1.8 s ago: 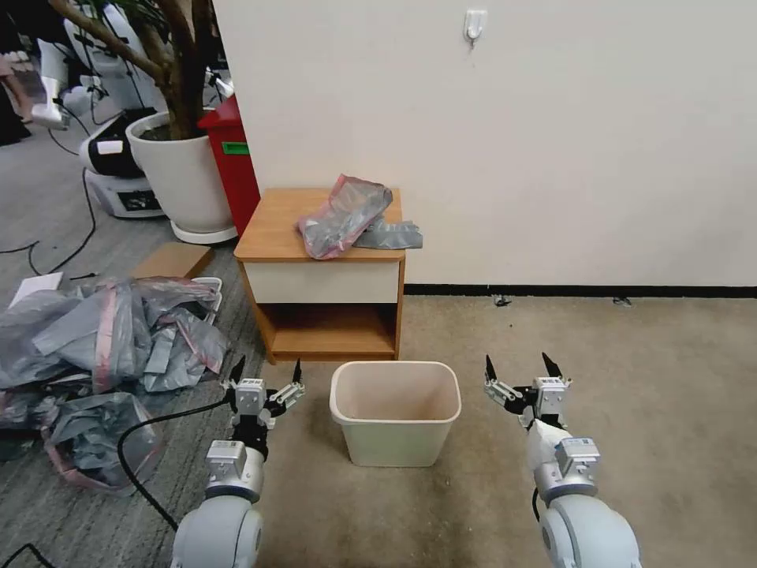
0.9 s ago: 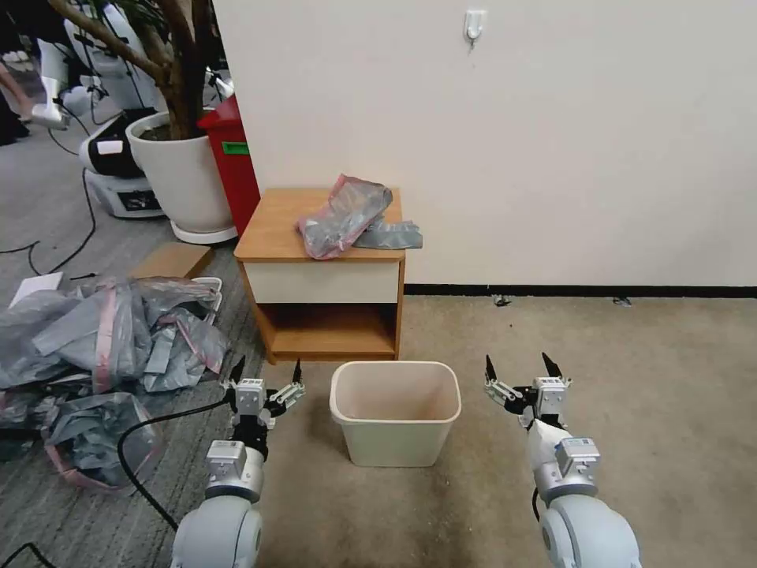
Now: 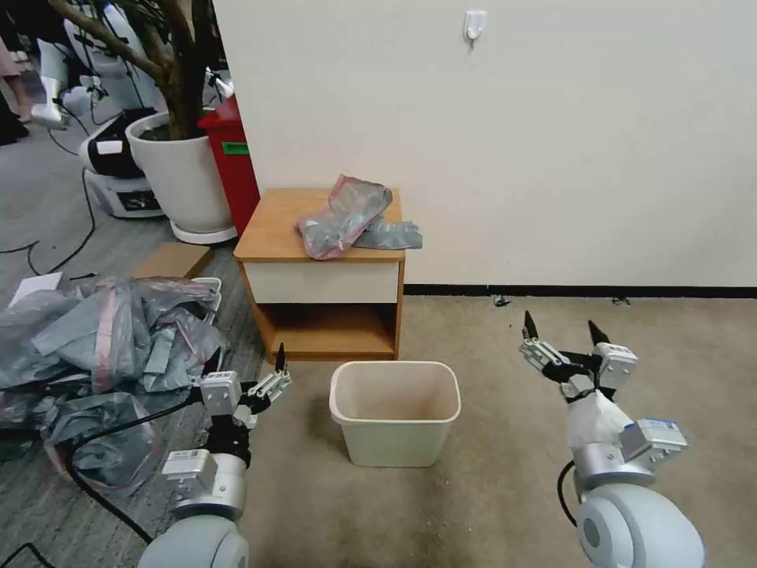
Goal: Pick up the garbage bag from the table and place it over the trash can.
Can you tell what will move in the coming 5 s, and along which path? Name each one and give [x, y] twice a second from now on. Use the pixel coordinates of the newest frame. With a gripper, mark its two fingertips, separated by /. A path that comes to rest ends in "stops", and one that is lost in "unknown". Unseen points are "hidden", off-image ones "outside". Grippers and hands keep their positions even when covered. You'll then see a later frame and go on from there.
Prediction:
gray garbage bag with pink drawstring: [355, 221] [355, 221] [355, 221] [355, 221] [355, 221] [355, 221] [354, 221] [353, 220] [355, 221] [361, 230] [347, 290]
robot's left gripper: [221, 352]/[283, 346] [224, 359]/[284, 353] [221, 371]/[278, 362] [198, 383]/[256, 370] [172, 398]/[232, 379] [161, 403]/[222, 382] stops
robot's right gripper: [590, 324]/[528, 314] [572, 315]/[516, 303] [483, 307]/[463, 273] [429, 273]/[425, 233] [407, 264]/[399, 227] [405, 251]/[395, 216] [405, 245]/[394, 213] [403, 233]/[396, 217] [405, 226]/[405, 226] [415, 237]/[415, 237] [409, 268]/[409, 268]

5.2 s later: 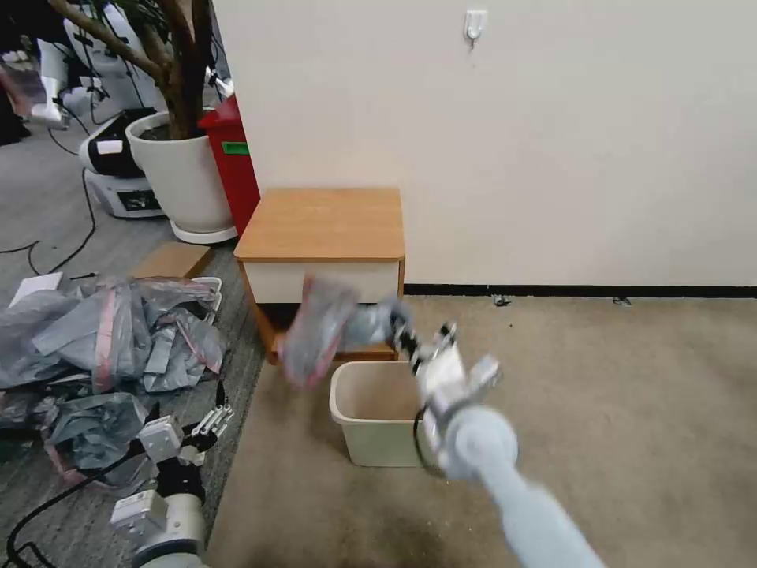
gray garbage bag with pink drawstring: [336, 327] [334, 384] [334, 395] [338, 396] [355, 388] stops
robot's left gripper: [160, 406]/[220, 384] [158, 404]/[220, 383] [167, 402]/[227, 381] [180, 401]/[240, 382] [194, 395]/[253, 379] [257, 355]/[307, 349] [329, 360]/[366, 347] [333, 377]/[372, 358] [316, 398]/[358, 382] [307, 400]/[349, 385] [319, 393]/[343, 386]
robot's right gripper: [395, 311]/[395, 311] [391, 376]/[391, 376] [398, 385]/[391, 382] [428, 380]/[398, 370] [458, 366]/[419, 351] [471, 360]/[432, 343] [488, 369]/[449, 350] [498, 381]/[458, 360] [497, 383]/[458, 362] [496, 384]/[458, 365] [497, 386]/[461, 367]

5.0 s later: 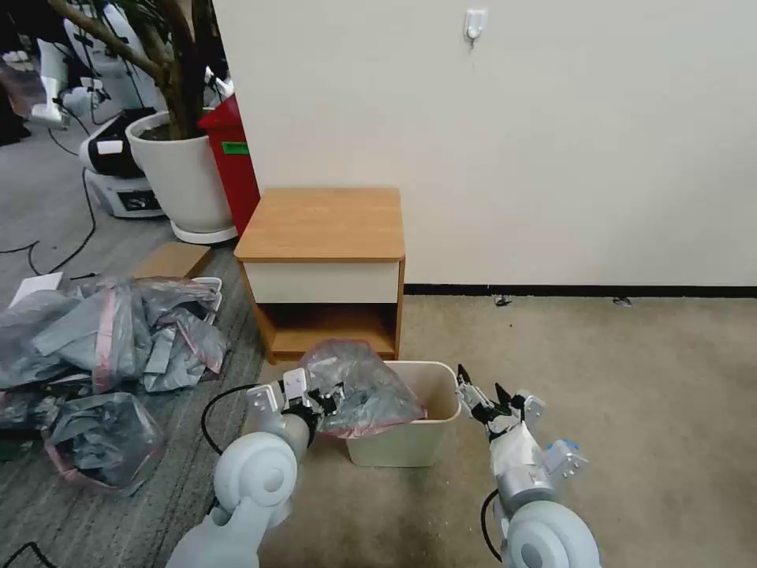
beige plastic trash can: [395, 411] [395, 411] [395, 411] [395, 411] [395, 411] [394, 410] [386, 405] [385, 399] [395, 398] [401, 399] [403, 399]
robot's left gripper: [319, 393]/[343, 386] [321, 397]/[345, 390] [322, 399]/[346, 392] [327, 399]/[351, 392] [328, 400]/[352, 393] [334, 398]/[347, 395] [334, 395]/[336, 395] [325, 383]/[327, 382] [335, 382]/[337, 382] [343, 382]/[345, 382] [344, 382]/[346, 382]
robot's right gripper: [497, 386]/[461, 367] [499, 388]/[464, 369] [498, 389]/[465, 371] [499, 391]/[467, 374] [500, 393]/[468, 376] [500, 394]/[470, 377] [503, 379]/[469, 365] [429, 361]/[386, 392] [402, 367]/[364, 398] [401, 359]/[366, 383] [388, 365]/[374, 375]

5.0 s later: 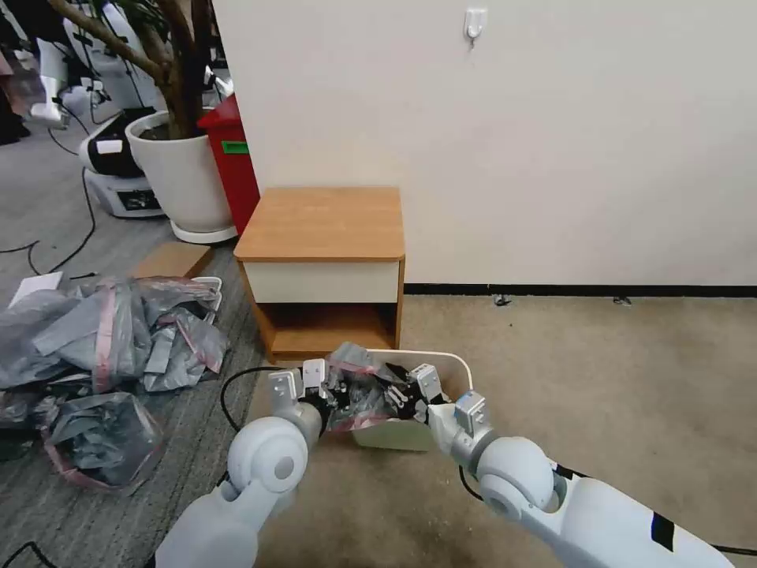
gray garbage bag with pink drawstring: [358, 388] [363, 393] [375, 396] [387, 393] [388, 387] [386, 376] [382, 373] [371, 364] [370, 359] [364, 350] [358, 341]
beige plastic trash can: [403, 399] [405, 404] [407, 412] [409, 420] [399, 408] [392, 389] [390, 382] [375, 374] [370, 367] [365, 358] [360, 349]
robot's left gripper: [344, 382]/[346, 382] [347, 386]/[349, 386] [347, 394]/[348, 394] [348, 397]/[350, 397] [336, 379]/[338, 379] [329, 360]/[331, 360] [331, 359]/[332, 359] [315, 349]/[316, 348] [312, 353]/[313, 352] [308, 352]/[310, 351] [303, 349]/[305, 348]
robot's right gripper: [388, 365]/[374, 375] [379, 373]/[379, 373] [393, 335]/[392, 335] [421, 335]/[421, 335] [439, 341]/[438, 341] [452, 348]/[452, 348] [463, 352]/[443, 358] [486, 352]/[444, 364] [500, 321]/[456, 329] [485, 333]/[442, 333] [479, 304]/[436, 294]

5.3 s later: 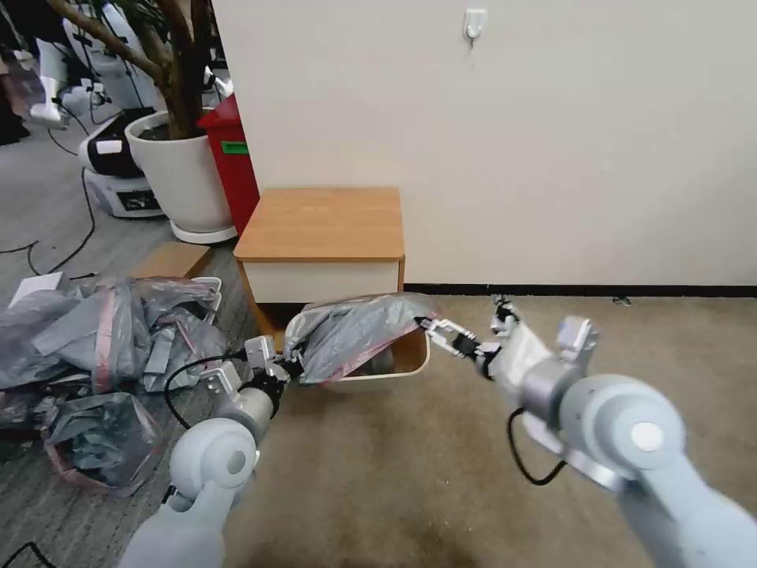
robot's right gripper: [456, 343]/[418, 319] [415, 352]/[382, 323] [429, 343]/[395, 317] [447, 340]/[410, 318] [412, 350]/[380, 320] [407, 351]/[376, 322] [395, 344]/[372, 323] [386, 336]/[381, 333] [386, 334]/[386, 334] [395, 337]/[395, 337] [408, 347]/[408, 347]

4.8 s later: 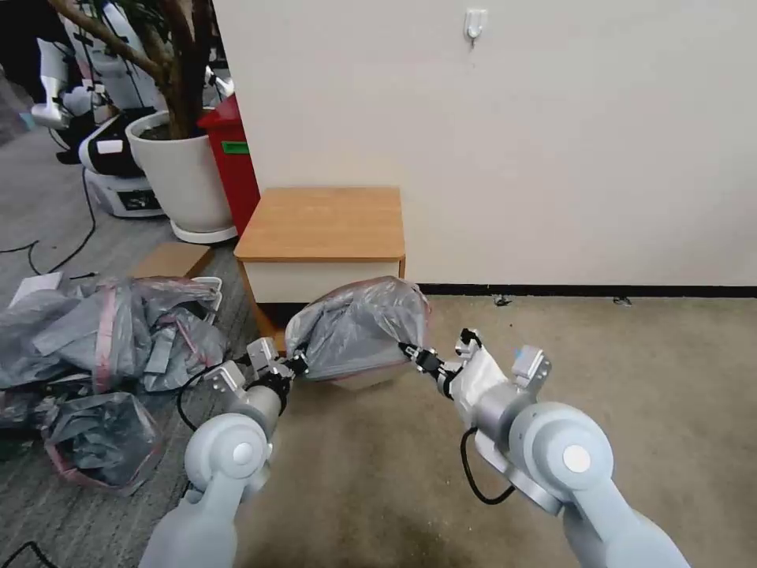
gray garbage bag with pink drawstring: [360, 329] [362, 337] [359, 336] [356, 335] [356, 336] [360, 343] [353, 345] [342, 344] [326, 350] stops
beige plastic trash can: [357, 343] [360, 344] [357, 342] [354, 340] [353, 340] [355, 344] [350, 342] [339, 340] [325, 347] [328, 352] [331, 353]
robot's left gripper: [304, 346]/[305, 345] [305, 349]/[306, 348] [297, 348]/[298, 347] [294, 348]/[295, 347] [297, 353]/[299, 352] [301, 359]/[302, 358] [297, 356]/[298, 356] [287, 347]/[288, 347] [271, 341]/[272, 340] [273, 338]/[274, 338] [277, 340]/[278, 340]
robot's right gripper: [402, 345]/[402, 345] [415, 350]/[415, 350] [415, 354]/[415, 354] [414, 359]/[413, 359] [415, 358]/[414, 358] [428, 358]/[425, 356] [445, 366]/[419, 356] [468, 347]/[428, 341] [447, 341]/[421, 342] [428, 346]/[412, 357] [417, 354]/[404, 366]

